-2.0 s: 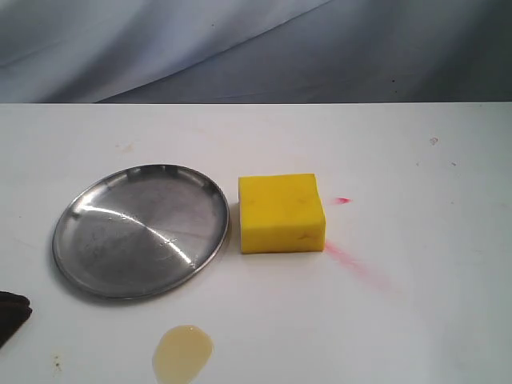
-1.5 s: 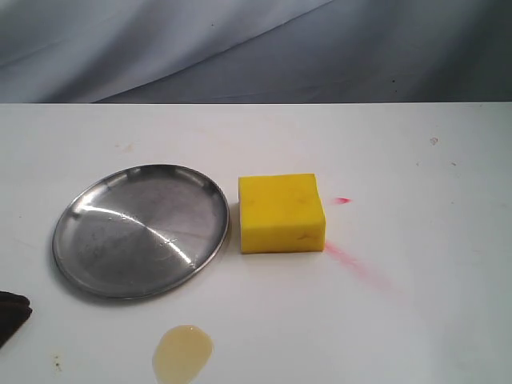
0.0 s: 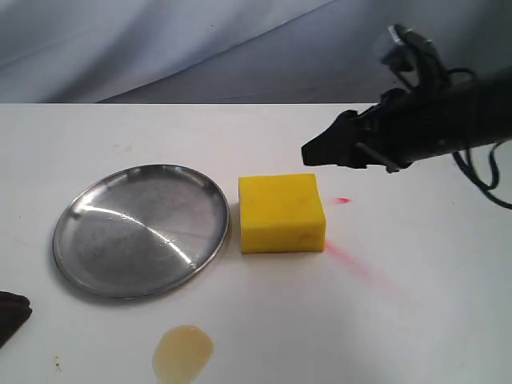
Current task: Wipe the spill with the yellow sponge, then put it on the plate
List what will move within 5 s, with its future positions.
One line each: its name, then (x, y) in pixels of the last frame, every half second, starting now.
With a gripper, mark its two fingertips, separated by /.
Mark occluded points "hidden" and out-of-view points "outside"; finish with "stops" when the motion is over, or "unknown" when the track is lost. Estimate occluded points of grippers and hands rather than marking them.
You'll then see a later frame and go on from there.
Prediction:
yellow sponge: (282, 214) (282, 214) (287, 218) (276, 244) (175, 335) (142, 355) (179, 343) (239, 314) (188, 343) (207, 336) (288, 293)
robot's right gripper: (302, 151)/(332, 152) (278, 197)/(313, 199) (286, 209)/(301, 212) (283, 231)/(296, 229) (175, 348)/(192, 339) (133, 370)/(149, 361) (192, 348)/(205, 340) (281, 291)/(292, 286) (267, 308)/(275, 301) (166, 360)/(174, 349) (321, 258)/(328, 252)

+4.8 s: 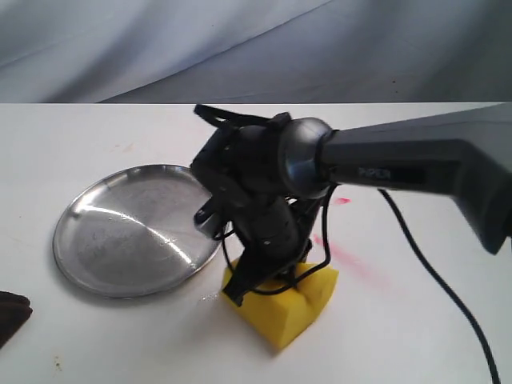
yellow sponge: (280, 301) (299, 281) (191, 335) (248, 284) (308, 227) (306, 226) (227, 294) (266, 306) (285, 230) (173, 174) (127, 196)
round metal plate: (141, 231) (141, 231) (141, 231) (141, 231) (141, 231) (139, 231) (116, 232) stops
robot's right gripper: (281, 278)/(287, 270) (300, 268)/(307, 263) (138, 364)/(145, 354) (269, 255)/(275, 249) (317, 208)/(323, 205) (310, 226)/(315, 221) (228, 287)/(233, 280) (270, 295)/(276, 289) (289, 218)/(296, 213) (153, 127)/(161, 126) (124, 183)/(136, 181)

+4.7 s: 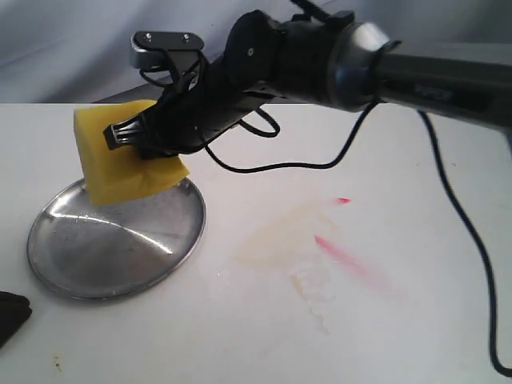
yellow sponge: (129, 152) (126, 226) stops
robot's right gripper: (137, 145)/(145, 143) (100, 193)/(145, 187) (214, 155)/(218, 154) (293, 204)/(293, 204) (441, 194)/(441, 194) outside outside outside stops

